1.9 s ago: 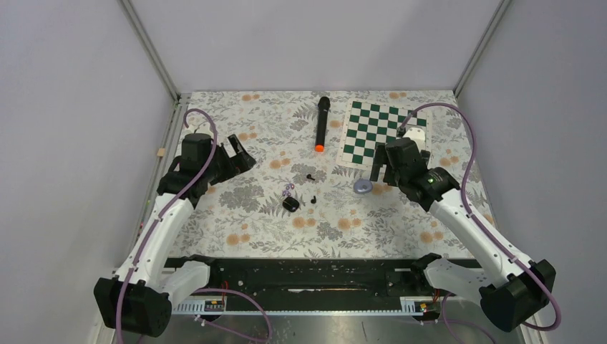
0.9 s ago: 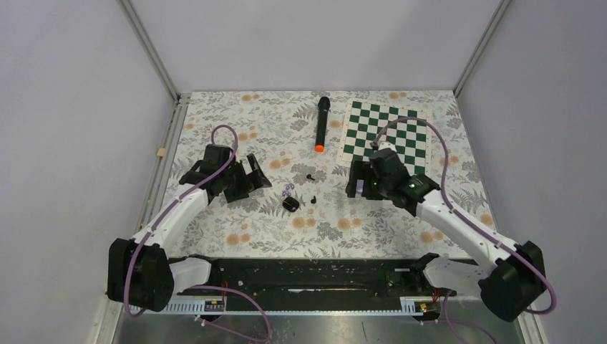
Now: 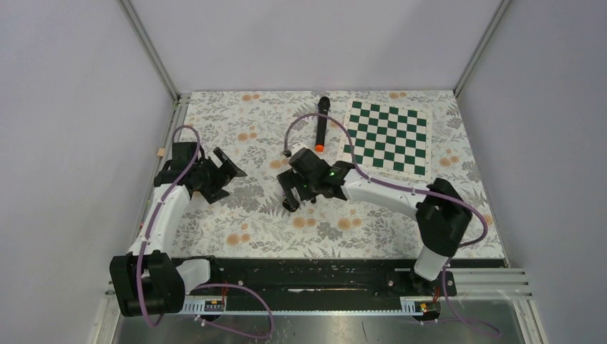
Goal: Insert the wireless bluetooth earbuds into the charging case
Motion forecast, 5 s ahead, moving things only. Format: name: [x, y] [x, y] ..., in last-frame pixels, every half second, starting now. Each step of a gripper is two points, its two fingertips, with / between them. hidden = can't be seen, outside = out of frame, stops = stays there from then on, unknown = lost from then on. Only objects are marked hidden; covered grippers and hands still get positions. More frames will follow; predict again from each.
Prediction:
black charging case: [290, 203] hidden hidden hidden hidden hidden [279, 199] [278, 198] [276, 196] [275, 195] [285, 188]
robot's left gripper: [229, 193]/[245, 175] [225, 192]/[241, 173] [227, 193]/[243, 175] [231, 194]/[246, 176] [233, 193]/[247, 175] [260, 197]/[272, 183] [268, 191]/[275, 180] [270, 194]/[277, 184] [277, 198]/[282, 191] [280, 196]/[282, 193] [283, 186]/[285, 183]
robot's right gripper: [290, 199]/[311, 187] [289, 211]/[305, 196] [288, 209]/[300, 199] [285, 209]/[297, 198] [288, 210]/[298, 201] [279, 204]/[290, 197] [275, 205]/[285, 199] [276, 200]/[287, 195] [275, 200]/[286, 196] [271, 202]/[290, 195] [290, 182]/[305, 183]

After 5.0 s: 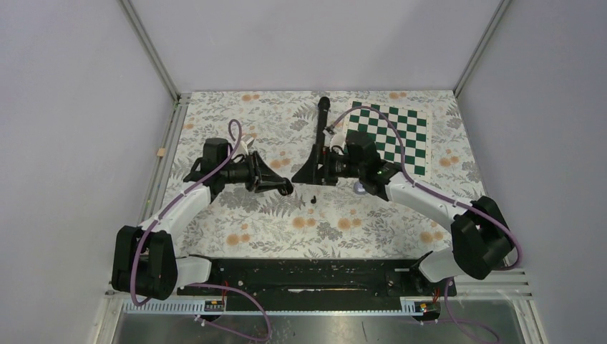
black charging case: [285, 187] [287, 168] [287, 164] [287, 165] [287, 165] [287, 163] [288, 161] [289, 159] [287, 155] stops
robot's left gripper: [284, 184]/[285, 182] [287, 165]/[288, 163] [287, 161]/[288, 159] [287, 163]/[288, 161] [287, 164]/[288, 158] [281, 165]/[282, 158] [286, 165]/[287, 161] [289, 162]/[289, 160] [288, 156]/[287, 154] [285, 151]/[283, 149] [283, 153]/[281, 151]
robot's right gripper: [292, 180]/[305, 181] [289, 162]/[289, 170] [291, 164]/[290, 169] [290, 164]/[290, 167] [290, 164]/[290, 167] [291, 161]/[290, 164] [291, 160]/[291, 163] [292, 158]/[291, 162] [292, 152]/[290, 156] [290, 146]/[288, 150] [289, 148]/[286, 152]

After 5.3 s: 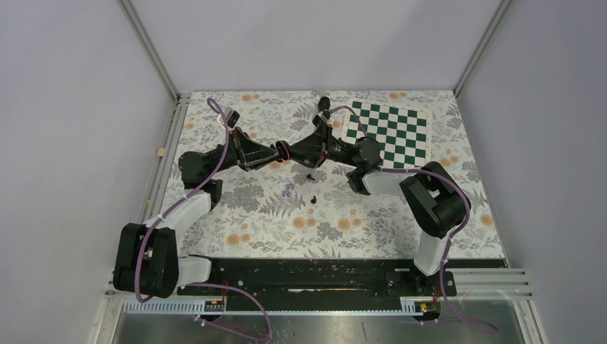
black charging case: [282, 151] [279, 165] [277, 178] [275, 189] [272, 187] [271, 188] [272, 187] [274, 185] [275, 184] [284, 182] [292, 179]
black earbud: [310, 177] [310, 177] [310, 177] [310, 177] hidden hidden hidden hidden hidden hidden [311, 164]
robot's left gripper: [281, 153]/[279, 152] [276, 156]/[274, 155] [271, 169]/[271, 166] [272, 192]/[274, 190] [270, 189]/[273, 187] [270, 189]/[272, 187] [270, 189]/[272, 186] [270, 188]/[272, 185] [272, 185]/[274, 183] [287, 182]/[287, 180] [290, 182]/[291, 180]
robot's right gripper: [289, 148]/[285, 153] [287, 159]/[286, 167] [316, 178]/[328, 184] [328, 201]/[342, 200] [311, 180]/[320, 176] [309, 181]/[315, 176] [309, 177]/[313, 174] [310, 176]/[311, 175] [317, 172]/[318, 172] [319, 169]/[320, 169] [312, 165]/[312, 165]

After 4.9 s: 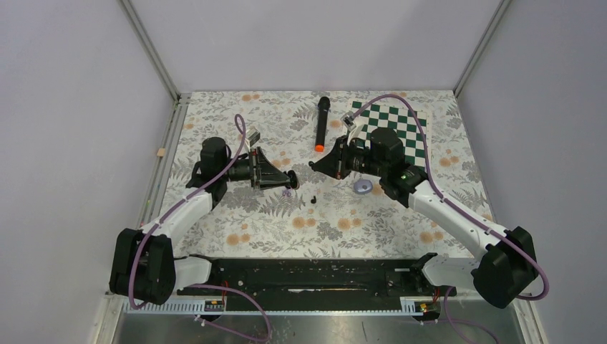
black earbud: [311, 164] [308, 162] [304, 160] [300, 157] [295, 159] [292, 161] [291, 163] [292, 167] [293, 168] [294, 167] hidden
robot's left gripper: [290, 181]/[290, 179] [292, 173]/[292, 171] [293, 167]/[292, 165] [291, 171]/[291, 169] [290, 173]/[291, 170] [291, 172]/[291, 170] [291, 172]/[292, 169] [292, 176]/[292, 173] stops
robot's right gripper: [313, 165]/[313, 165] [313, 166]/[314, 166] [315, 158]/[315, 158] [302, 158]/[302, 157] [294, 161]/[295, 161] [293, 162]/[293, 161] [292, 163]/[293, 163] [294, 169]/[294, 168] [293, 172]/[295, 168] [295, 174]/[298, 167] [298, 176]/[304, 164]

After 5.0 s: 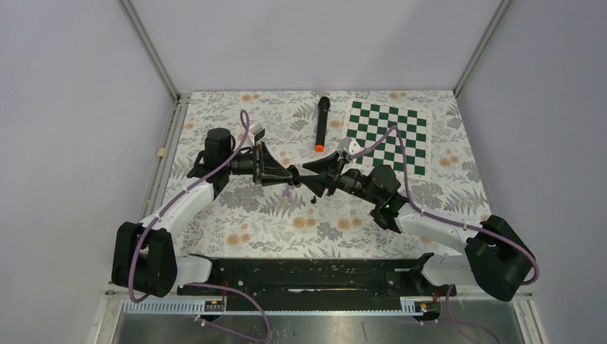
black charging case: [294, 176] [293, 179] [292, 182] [293, 183] [295, 184] [295, 184] [295, 185] [296, 185] [299, 186] [303, 188] [305, 182]
robot's left gripper: [292, 178]/[293, 176] [290, 181]/[292, 178] [290, 185]/[292, 182] [292, 186]/[293, 183] [292, 185]/[294, 183] [293, 186]/[294, 183] [293, 186]/[294, 184] [293, 186]/[294, 183] [296, 188]/[297, 186] [301, 190]/[301, 188] [302, 183]/[303, 181]
robot's right gripper: [297, 176]/[303, 164] [303, 163]/[307, 154] [296, 172]/[299, 165] [293, 170]/[296, 162] [291, 173]/[294, 167] [293, 173]/[294, 170] [293, 173]/[293, 171] [294, 170]/[294, 167] [296, 165]/[296, 162] [298, 160]/[297, 158] [301, 164]/[300, 162]

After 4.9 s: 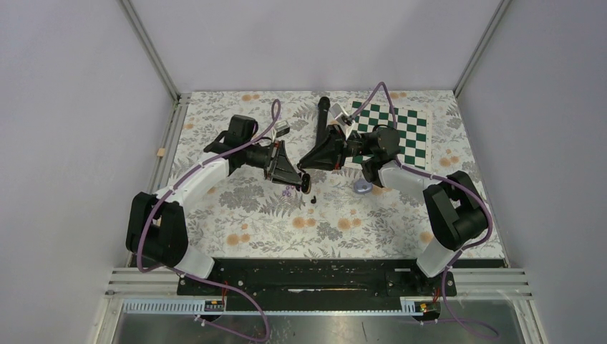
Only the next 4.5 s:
black charging case: [305, 182] [305, 180] [306, 179] [306, 179] [308, 177] [309, 173] [309, 170] stops
robot's left gripper: [302, 184]/[302, 182] [301, 182]/[301, 180] [301, 180]/[301, 177] [302, 179]/[302, 176] [303, 178]/[303, 176] [305, 173]/[305, 171] [306, 170]/[306, 167] stops
robot's right gripper: [301, 164]/[300, 161] [302, 164]/[301, 161] [303, 165]/[302, 162] [304, 164]/[303, 161] [304, 164]/[303, 161] [306, 158]/[305, 155] [311, 159]/[310, 155] [311, 157]/[310, 154] [314, 159]/[313, 155] [316, 158]/[315, 155]

